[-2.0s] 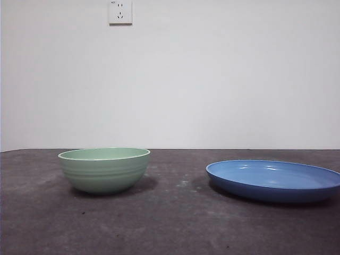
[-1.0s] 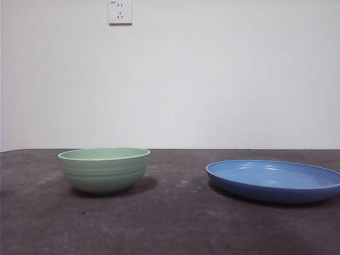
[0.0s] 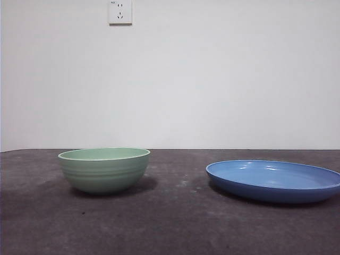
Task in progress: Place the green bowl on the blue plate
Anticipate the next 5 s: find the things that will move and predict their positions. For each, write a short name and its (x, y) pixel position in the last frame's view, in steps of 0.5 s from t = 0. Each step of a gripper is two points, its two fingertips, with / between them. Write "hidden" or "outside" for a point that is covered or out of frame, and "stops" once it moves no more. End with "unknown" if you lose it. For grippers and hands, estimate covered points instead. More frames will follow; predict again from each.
green bowl: (104, 170) (104, 170) (104, 170) (104, 170) (104, 170) (104, 170) (104, 170) (104, 170) (105, 169) (120, 150) (174, 99)
left gripper: outside outside outside outside (29, 60)/(52, 57) (39, 124)/(79, 112) (52, 156)/(91, 150) (60, 167)/(88, 164) (70, 165)/(78, 164) (87, 145)/(91, 143) (139, 97)/(143, 95)

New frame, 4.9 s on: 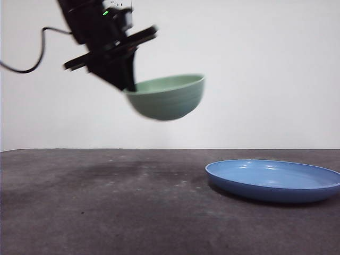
green bowl: (165, 97) (210, 107) (251, 138) (266, 158) (271, 166) stops
left gripper: (130, 95)/(134, 92) (173, 108)/(177, 105) (211, 137)/(215, 135) (224, 157)/(228, 155) (218, 161)/(241, 155) (208, 127)/(232, 121) (161, 32)/(188, 18) outside outside (59, 20)/(54, 0) (64, 16)/(58, 0)

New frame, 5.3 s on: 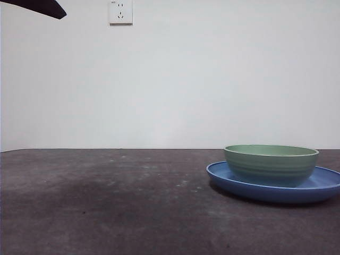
green bowl: (271, 166) (271, 166) (271, 166) (271, 166) (266, 165) (245, 124) (180, 132) (167, 166) (164, 168) stops
blue plate: (275, 181) (275, 181) (275, 181) (275, 181) (271, 180) (248, 138) (183, 148) (168, 182) stops
right gripper: outside (336, 105)/(339, 112) (323, 145)/(339, 151) (315, 176)/(331, 179) (320, 177)/(324, 180) (296, 137)/(302, 139) (234, 145)/(239, 147) (223, 179)/(228, 181) (223, 156)/(240, 164) (268, 65)/(285, 77) (311, 14)/(320, 35)

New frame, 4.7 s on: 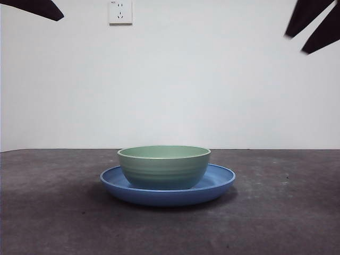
left gripper: (61, 19)/(56, 0) (61, 18)/(56, 0) (64, 8)/(61, 0) (63, 3)/(63, 0) (63, 1)/(65, 0) outside outside outside outside outside outside
right gripper: (287, 37)/(304, 53) (326, 0)/(329, 24) (319, 2)/(327, 20) (313, 4)/(318, 14) (310, 6)/(313, 11) stops

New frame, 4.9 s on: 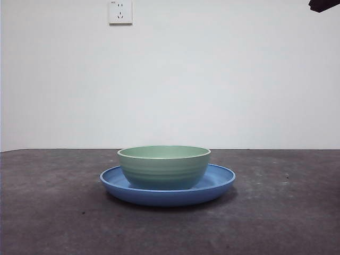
right gripper: (310, 6)/(313, 11) (305, 0)/(308, 5) outside outside outside outside outside outside outside outside outside

